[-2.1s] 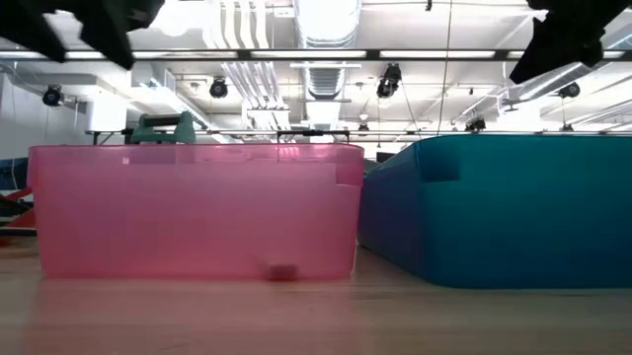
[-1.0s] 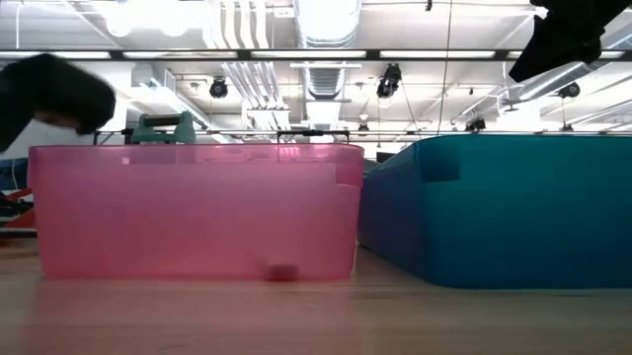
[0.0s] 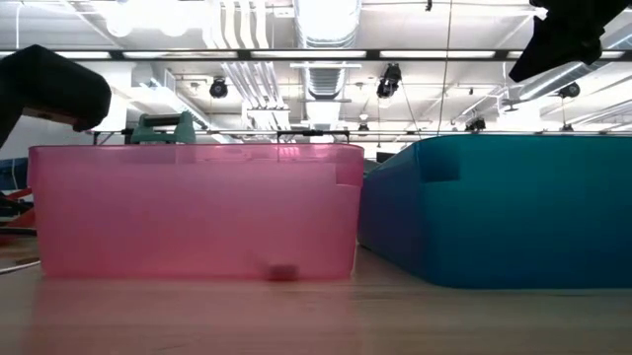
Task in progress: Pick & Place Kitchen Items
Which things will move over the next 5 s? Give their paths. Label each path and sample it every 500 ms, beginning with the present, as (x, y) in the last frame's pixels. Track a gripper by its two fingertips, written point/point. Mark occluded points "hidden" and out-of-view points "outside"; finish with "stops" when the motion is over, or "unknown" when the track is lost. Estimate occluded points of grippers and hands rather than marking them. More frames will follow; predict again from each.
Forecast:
metal table knife: (14, 268) (8, 265) (4, 263) hidden hidden hidden (245, 101) (269, 121) (252, 179) (247, 212) (244, 228)
robot's left gripper: outside outside outside outside outside outside (209, 67)/(200, 70) (259, 113)/(252, 114) (245, 156)/(237, 158) (247, 180)/(240, 183) (240, 211)/(232, 214)

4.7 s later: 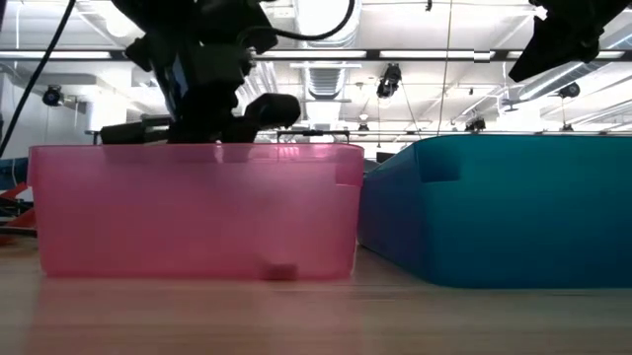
pink translucent plastic bin: (196, 211) (194, 211) (222, 211) stops
metal table knife: (247, 219) (242, 235) (262, 240) (271, 247) (278, 252) stops
robot's left gripper: (246, 188)/(238, 191) (238, 221)/(229, 224) (271, 203)/(250, 210) (288, 154)/(271, 163) (252, 83)/(236, 84) (148, 90)/(127, 86) (92, 111)/(76, 104) (13, 169)/(12, 166) outside outside outside

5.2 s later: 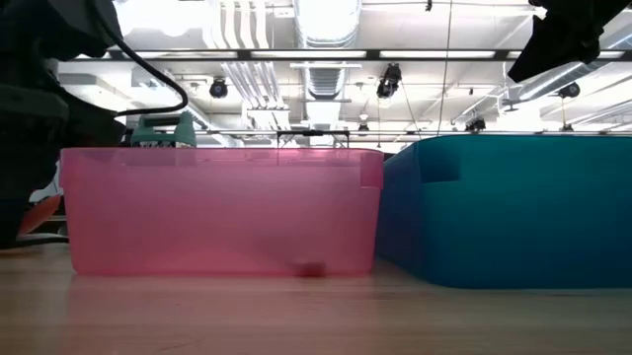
pink translucent plastic bin: (222, 211) (222, 211) (222, 211) (222, 211) (222, 211) (222, 211) (222, 211) (222, 211) (260, 211) (293, 211) (308, 211)
teal plastic bin: (509, 210) (509, 210) (509, 210) (509, 210) (509, 210) (509, 210) (509, 210) (509, 210) (526, 210) (541, 210) (546, 210)
metal table knife: (278, 252) (278, 252) (278, 252) (278, 252) (278, 252) (278, 252) (278, 252) (278, 252) (299, 254) (309, 255) (274, 259)
black slotted spoon: (34, 241) (35, 238) (35, 235) (35, 238) (28, 242) (30, 236) (30, 236) (30, 236) (53, 228) (78, 210) (114, 148)
robot's left gripper: outside outside outside outside outside outside outside outside outside (55, 220)/(55, 218) (126, 149)/(126, 146)

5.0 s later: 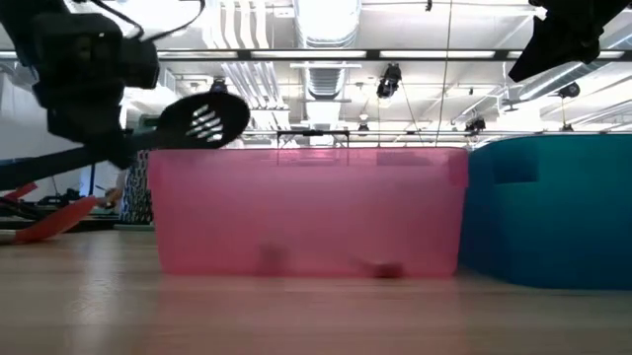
black slotted spoon: (114, 148) (156, 91) (223, 35) (263, 30) (289, 31) (303, 34) (307, 35) (323, 31) (397, 18) (482, 17) (492, 63)
robot's left gripper: (126, 149)/(126, 146) (206, 48)/(205, 45) outside outside outside outside outside outside (297, 3)/outside (274, 12)/(278, 5) (272, 26)/(276, 20)
robot's right gripper: (511, 78)/(513, 80) (505, 82)/(509, 84) (445, 83)/(447, 84) (386, 46)/(388, 51) (342, 14)/(350, 20) (311, 31)/(331, 33) (295, 60)/(317, 53) (313, 53)/(320, 51) (372, 25)/(378, 23) outside/(434, 1) (467, 44)/(471, 53)

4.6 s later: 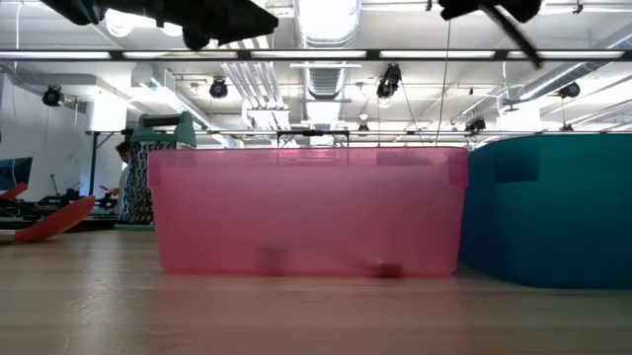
pink translucent plastic bin: (308, 211) (308, 211) (308, 211) (308, 211) (308, 211) (308, 211) (308, 211) (281, 211) (234, 211) (205, 211) (205, 211)
teal plastic bin: (546, 210) (546, 210) (546, 210) (550, 210) (552, 210) (552, 210) (550, 210) (535, 211) (513, 211) (500, 211) (500, 211)
metal table knife: (274, 259) (274, 259) (274, 259) (274, 259) (274, 259) (274, 259) (274, 259) (248, 259) (203, 259) (176, 258) (176, 258)
black slotted spoon: (499, 18) (490, 75) (481, 132) (470, 165) (443, 176) (434, 187) (433, 187) (413, 189) hidden hidden hidden
robot's left gripper: (273, 16)/(277, 10) (272, 27)/(276, 21) (272, 27)/(276, 22) (272, 29)/(276, 24) (271, 32)/(276, 27) stops
robot's right gripper: (443, 6)/(445, 14) (478, 65)/(481, 74) (524, 169)/(528, 175) (533, 194)/(541, 202) (558, 130)/(573, 137) outside outside (583, 198)/(583, 198) (567, 221)/(567, 221) (587, 209)/(587, 209) outside

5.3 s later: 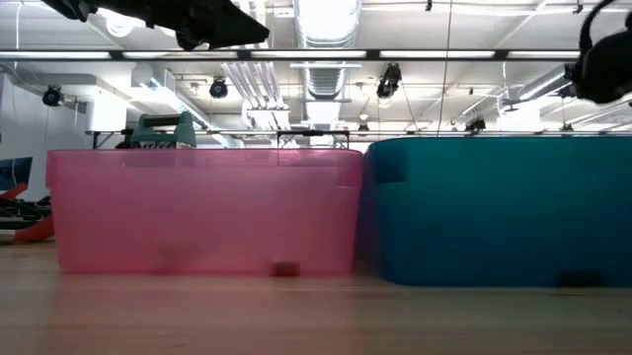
white plastic utensil: hidden hidden hidden hidden hidden hidden (493, 60) (465, 30) hidden hidden hidden
robot's left gripper: (264, 25)/(268, 21) (257, 20)/(260, 16) (256, 22)/(259, 19) (256, 23)/(259, 19) (255, 26)/(258, 23) (255, 26)/(258, 22) (254, 32)/(257, 28) (256, 38)/(258, 33) outside outside outside
robot's right gripper: outside outside outside outside outside outside (572, 134)/(579, 136) (472, 42)/(476, 45) (428, 26)/(432, 27) outside outside

